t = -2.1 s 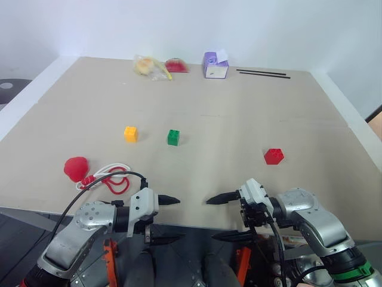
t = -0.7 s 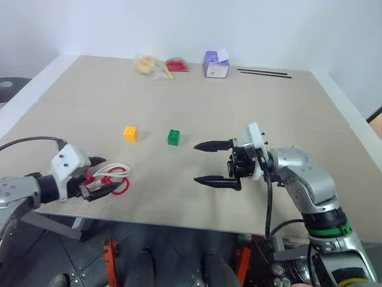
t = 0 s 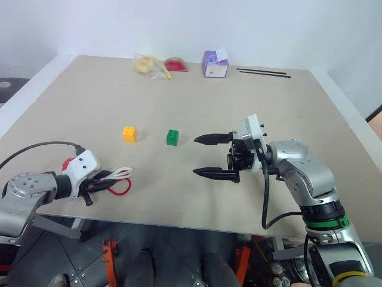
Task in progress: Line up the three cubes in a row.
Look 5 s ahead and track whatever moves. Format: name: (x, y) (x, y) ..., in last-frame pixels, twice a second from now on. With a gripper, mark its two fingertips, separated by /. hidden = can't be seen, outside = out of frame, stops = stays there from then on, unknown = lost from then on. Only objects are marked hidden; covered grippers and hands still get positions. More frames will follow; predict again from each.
red toy with red and white cord: (95, 175) (56, 145) (16, 120) (14, 140) (36, 144) stops
red cube: hidden hidden (274, 157) (274, 157) (274, 157) (274, 157) (274, 157) (274, 156) (266, 158) (230, 173) (231, 184)
left gripper: (111, 172)/(118, 180) (58, 135)/(62, 138) (3, 101)/(8, 102) (0, 114)/(5, 113) (31, 110)/(49, 111) (158, 120)/(172, 145) (183, 139)/(193, 166) (183, 138)/(194, 164) (179, 138)/(190, 164) (169, 148)/(177, 176) (168, 150)/(176, 178)
right gripper: (193, 140)/(192, 170) (194, 121)/(191, 152) (194, 104)/(189, 134) (196, 108)/(191, 136) (217, 111)/(208, 133) (272, 115)/(252, 117) (290, 143)/(266, 145) (285, 151)/(261, 154) (272, 154)/(258, 159) (230, 163)/(224, 179) (223, 171)/(225, 194)

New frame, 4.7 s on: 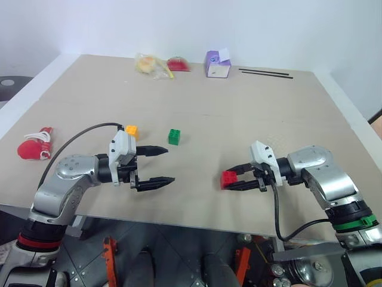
green cube: (173, 138) (173, 138) (173, 138) (173, 138) (174, 137) (184, 150) (195, 175) (198, 180) stops
left gripper: (168, 151)/(175, 179) (168, 149)/(176, 177) (158, 140)/(178, 152) (155, 134)/(181, 137) (163, 136)/(183, 138) (179, 148)/(190, 155) (192, 170)/(198, 182) (195, 174)/(200, 187) (198, 172)/(201, 193) (189, 136)/(201, 157) (133, 124)/(158, 128)
right gripper: (226, 170)/(224, 187) (220, 172)/(225, 199) (217, 135)/(213, 159) (215, 111)/(206, 134) (218, 114)/(210, 136) (230, 133)/(227, 158) (235, 150)/(236, 177) (235, 156)/(235, 183) (236, 155)/(236, 182) (227, 133)/(221, 158) (213, 117)/(205, 141)

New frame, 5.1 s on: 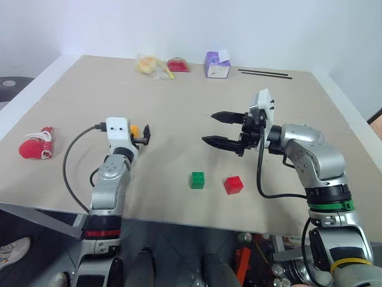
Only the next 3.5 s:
yellow cube: (131, 134) (131, 134) (137, 130) (165, 160) (168, 179) (158, 180) stops
left gripper: (120, 124)/(147, 124) (115, 134)/(139, 136) (130, 131)/(142, 133) (162, 157)/(168, 168) (165, 173)/(169, 186) (155, 174)/(159, 189) (154, 164)/(159, 186) (154, 136)/(164, 155)
right gripper: (210, 115)/(202, 138) (208, 112)/(199, 135) (207, 114)/(198, 136) (219, 142)/(221, 171) (220, 151)/(223, 183) (221, 152)/(224, 184) (222, 147)/(223, 176) (227, 123)/(220, 148)

